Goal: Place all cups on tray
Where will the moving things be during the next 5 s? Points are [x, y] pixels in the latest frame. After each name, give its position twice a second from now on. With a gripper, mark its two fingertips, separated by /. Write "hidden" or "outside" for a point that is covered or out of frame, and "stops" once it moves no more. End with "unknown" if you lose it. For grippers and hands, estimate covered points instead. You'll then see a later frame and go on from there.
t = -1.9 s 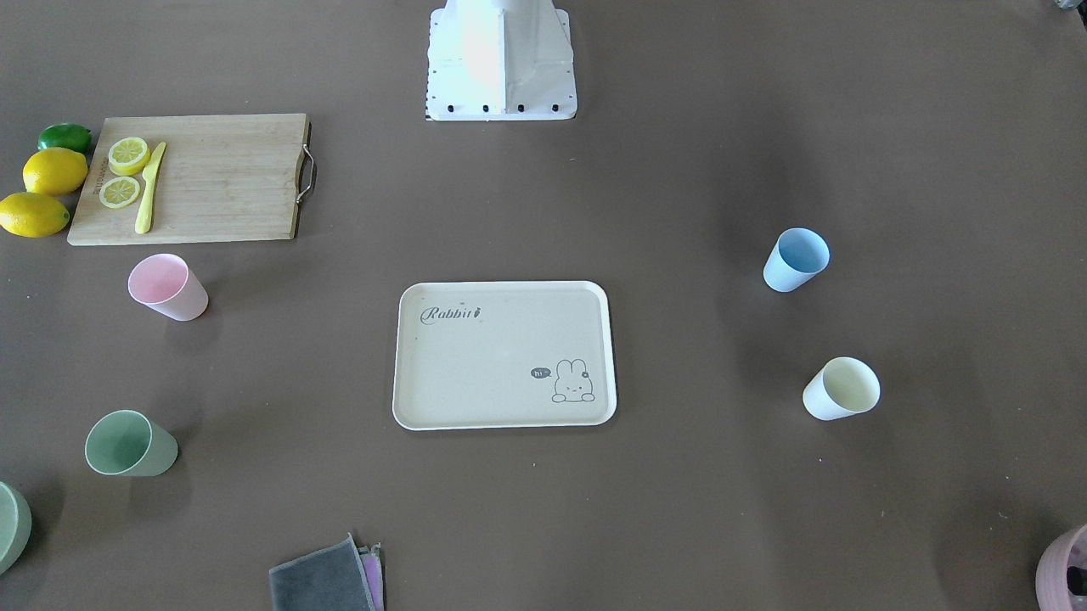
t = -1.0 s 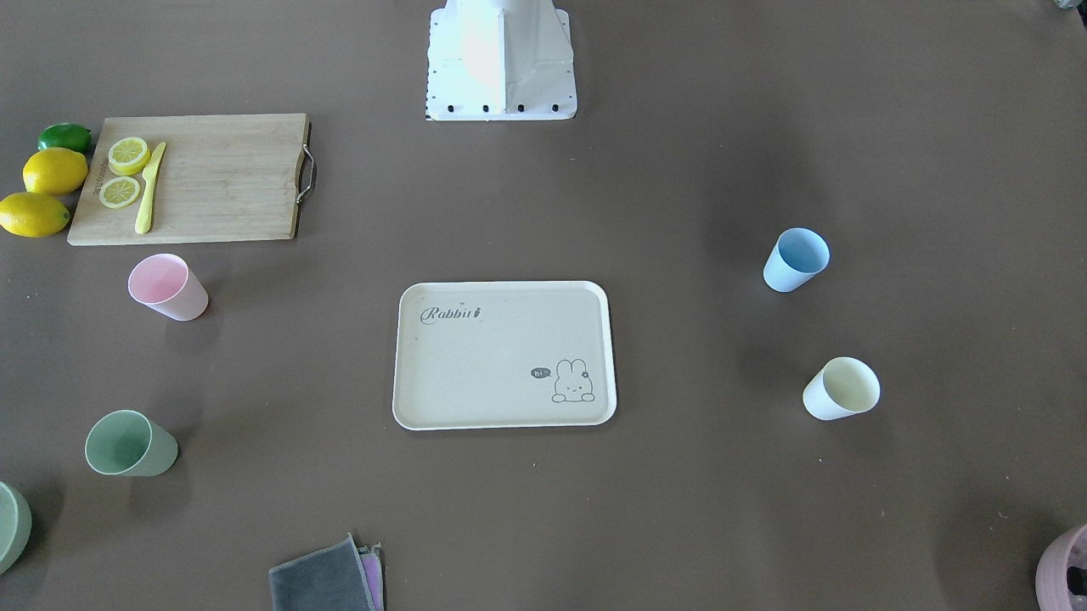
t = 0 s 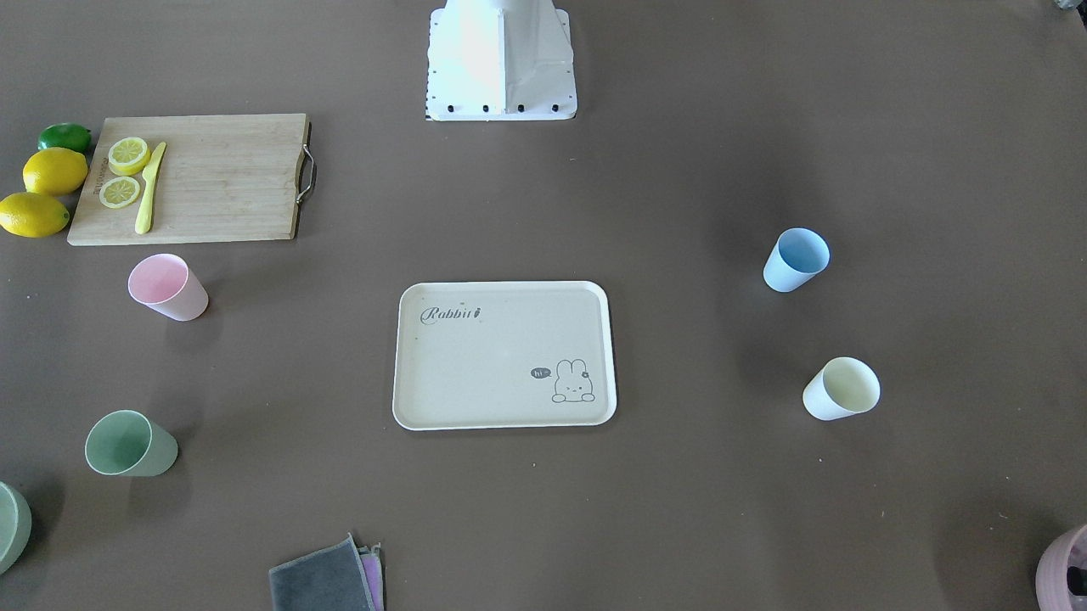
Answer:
cream cup: [841, 389] [841, 389] [841, 389] [841, 389] [841, 389] [840, 389] [834, 387] [733, 395] [674, 386] [620, 376] [576, 368]
robot's left gripper: outside outside outside/[1032, 354] [970, 394]/[910, 381] [917, 399]/[867, 387] [878, 399]/[847, 392] [841, 402]/[839, 402] [715, 397]/[714, 397] [606, 365]/[605, 365] [596, 368]/[594, 368] [597, 368]/[593, 368]
robot's right gripper: outside outside outside [39, 376]/outside [51, 378]/outside [51, 378]/outside [51, 377]/outside [51, 376]/outside [59, 375]/outside stops

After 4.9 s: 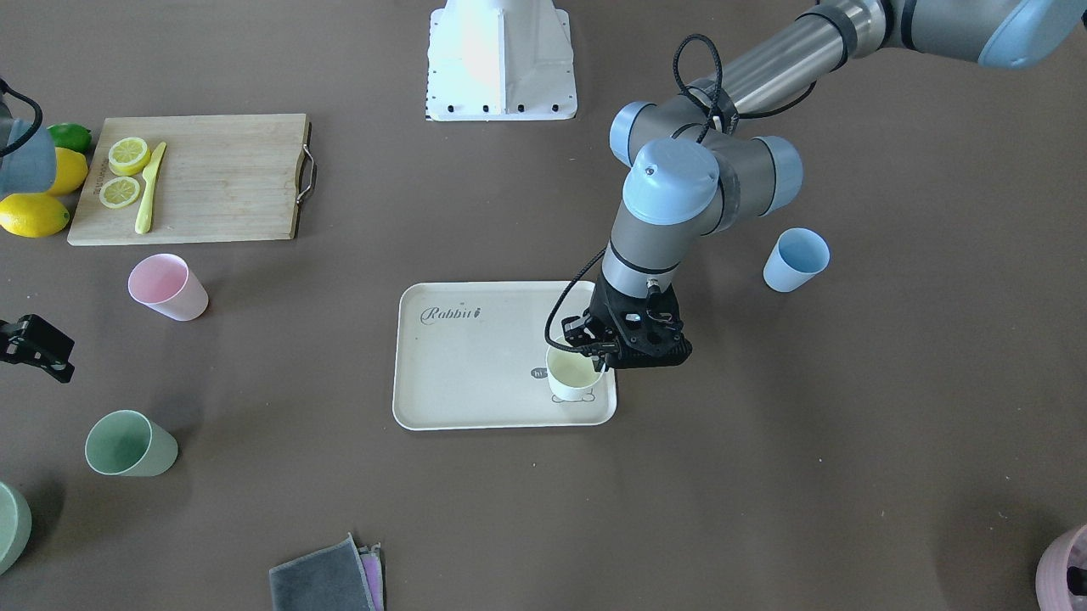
green cup: [129, 443] [129, 443] [129, 443] [129, 443] [139, 445] [152, 447] [199, 445] [301, 417] [403, 390] [421, 385] [421, 385]
robot's left gripper: [597, 369]/[595, 369] [621, 366]/[570, 367] [724, 373]/[658, 363] [744, 374]/[677, 362] [744, 374]/[677, 362] [744, 374]/[678, 362] [765, 380]/[697, 367] [769, 381]/[701, 368] [770, 381]/[702, 368] [803, 381]/[734, 368] [879, 331]/[814, 316]
robot's right gripper: [66, 376]/outside [73, 379]/outside [90, 420]/[13, 424] [105, 446]/[34, 449] [111, 450]/[82, 451] [114, 450]/[112, 450] [224, 440]/[221, 439] [377, 398]/[375, 398] [405, 384]/[394, 382] [402, 393]/[335, 384] [257, 392]/[180, 388]

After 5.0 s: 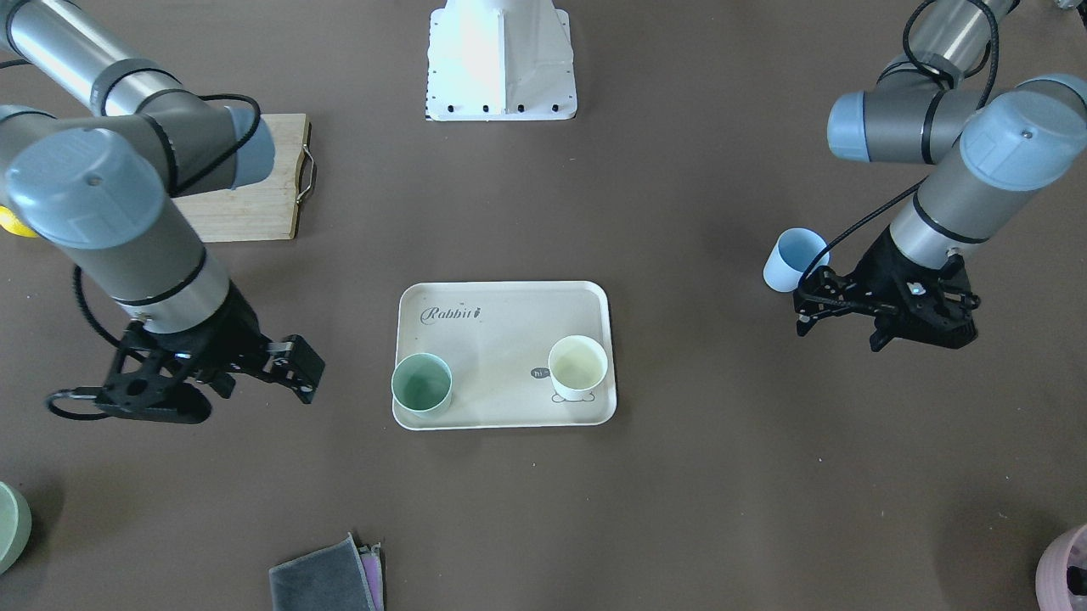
blue cup: [795, 260] [795, 260] [787, 262] [764, 267] [742, 273] [698, 280] [643, 289] [587, 297] [567, 300] stops
robot's left gripper: [883, 325]/[818, 310] [893, 285]/[832, 272] [852, 272]/[798, 259] [824, 273]/[799, 266] [770, 284]/[768, 283] [668, 284]/[666, 284] [600, 292]/[598, 292] [588, 313]/[585, 312] [635, 317]/[582, 307] [779, 329]/[708, 313] [840, 339]/[766, 321]
robot's right gripper: [242, 389]/[164, 387] [167, 369]/[84, 371] [159, 363]/[76, 365] [156, 362]/[73, 363] [132, 346]/[50, 350] [81, 322]/outside [74, 310]/outside [73, 307]/outside [65, 290]/outside [92, 265]/[24, 269] [151, 266]/[89, 268]

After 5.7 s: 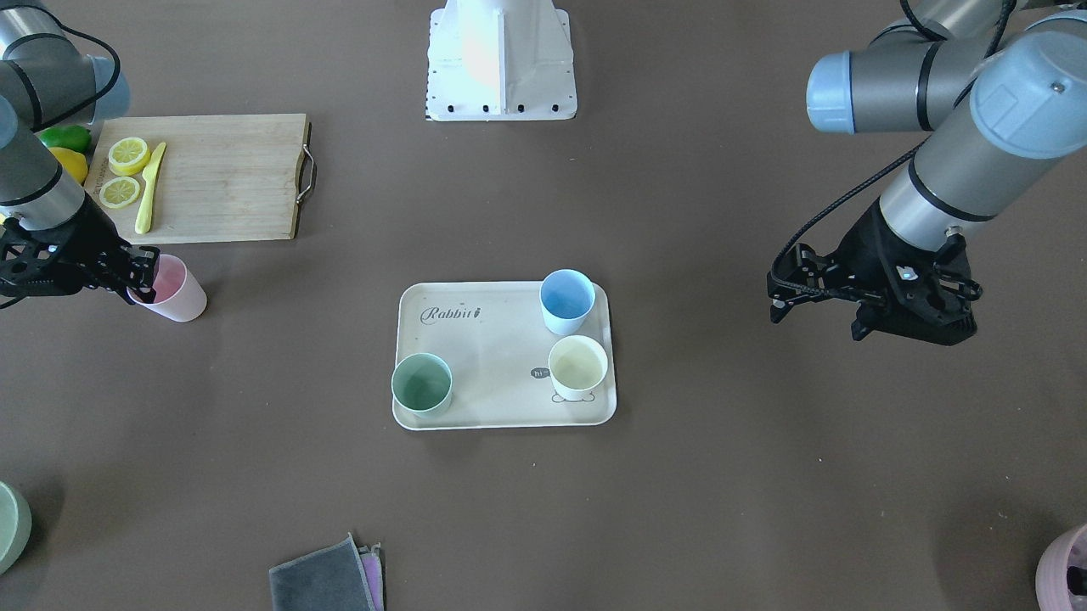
pink cup: [166, 287] [244, 298] [309, 303] [367, 305] [424, 307] stops
robot's left gripper: [844, 340]/[771, 323] [845, 341]/[771, 324] [845, 342]/[772, 325] [845, 343]/[771, 326] [844, 343]/[771, 326] [899, 348]/[823, 332] [1068, 339]/[984, 321] outside outside outside outside
robot's right gripper: [152, 299]/[136, 299] [198, 306]/[196, 306] [338, 299]/[336, 299] [408, 302]/[406, 302] [433, 304]/[388, 298] [344, 324]/[276, 319] [26, 331]/outside outside outside outside outside

